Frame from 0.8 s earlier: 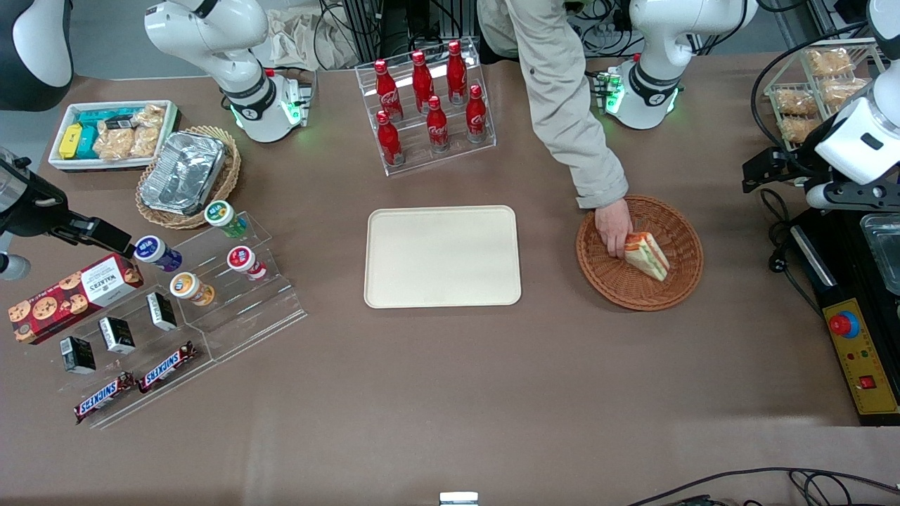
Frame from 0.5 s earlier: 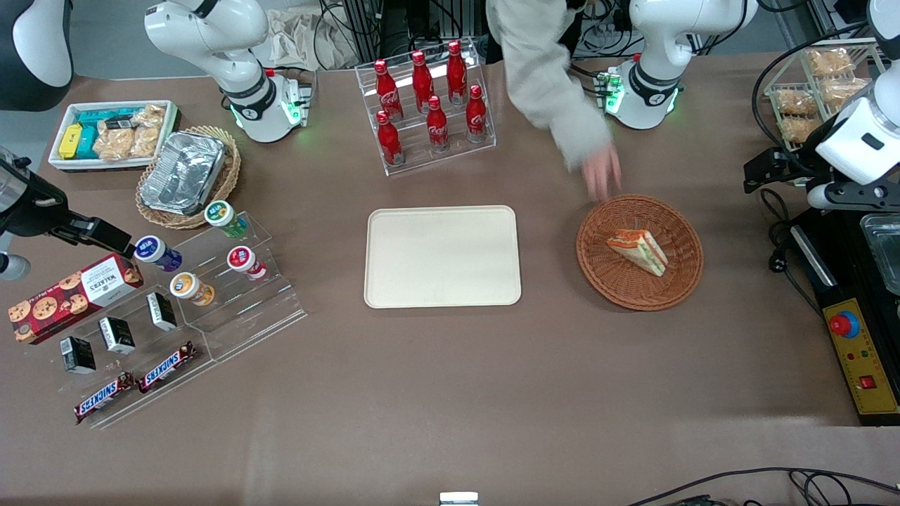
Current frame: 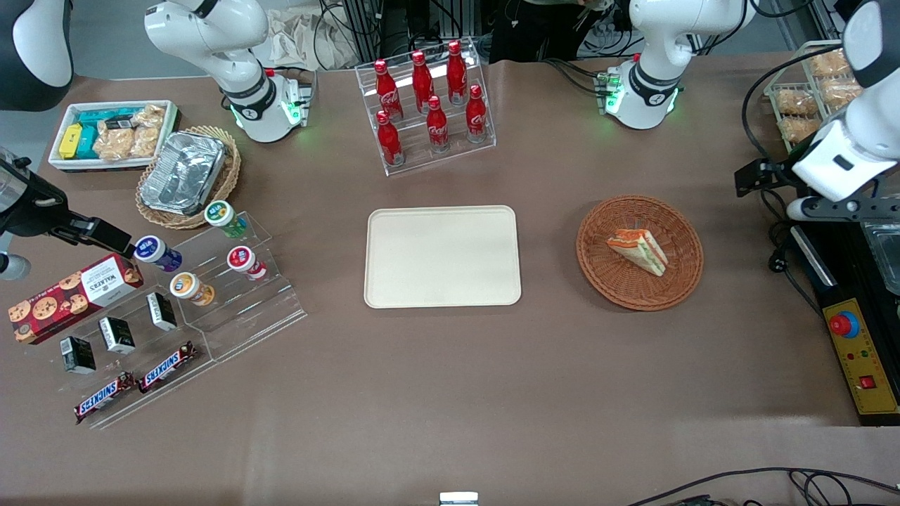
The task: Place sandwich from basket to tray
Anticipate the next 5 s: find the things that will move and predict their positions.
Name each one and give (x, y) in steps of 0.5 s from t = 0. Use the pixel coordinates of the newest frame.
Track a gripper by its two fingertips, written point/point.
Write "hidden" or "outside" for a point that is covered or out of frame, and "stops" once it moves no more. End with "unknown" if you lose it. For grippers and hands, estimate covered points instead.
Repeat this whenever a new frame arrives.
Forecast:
wrapped triangular sandwich: (638, 252) (638, 252) (638, 252) (638, 252) (638, 252) (638, 252) (638, 252) (639, 252) (652, 250) (694, 230) (711, 221)
gripper: (739, 192)/(793, 192) (698, 201)/(743, 198) (673, 218)/(706, 199) (655, 242)/(680, 217) (635, 252)/(659, 227) (630, 251)/(653, 228) (628, 253)/(651, 229) (634, 251)/(644, 240) (648, 248)/(652, 244) (690, 223)/(696, 219) (716, 212)/(723, 209)

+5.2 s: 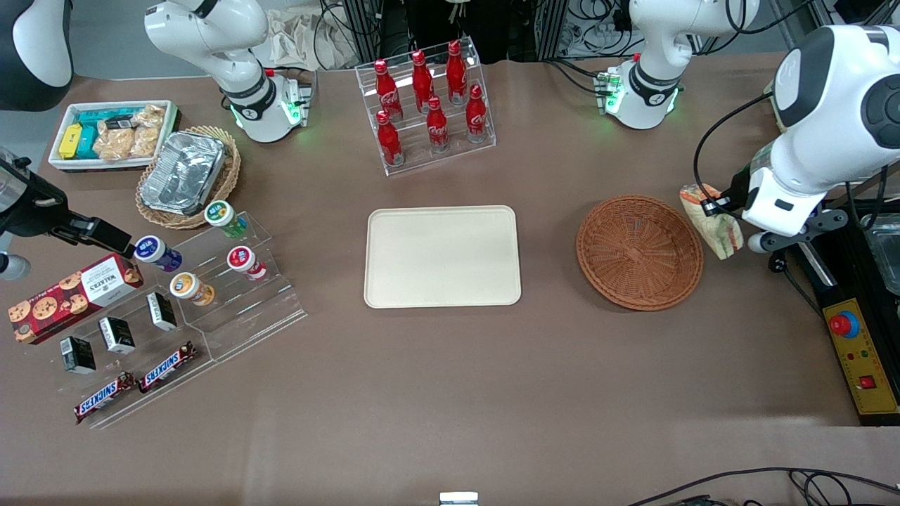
wrapped triangular sandwich: (713, 221) (679, 219) (611, 222) (559, 234) (527, 247) (500, 259) stops
gripper: (712, 212)/(719, 209) (678, 209)/(684, 207) (605, 210)/(612, 207) (548, 215)/(554, 214) (498, 232)/(504, 232) (493, 241)/(499, 241) (493, 245)/(499, 246) (496, 247)/(525, 248) (572, 253)/(616, 251) (668, 237)/(721, 236) (725, 214)/(783, 214)

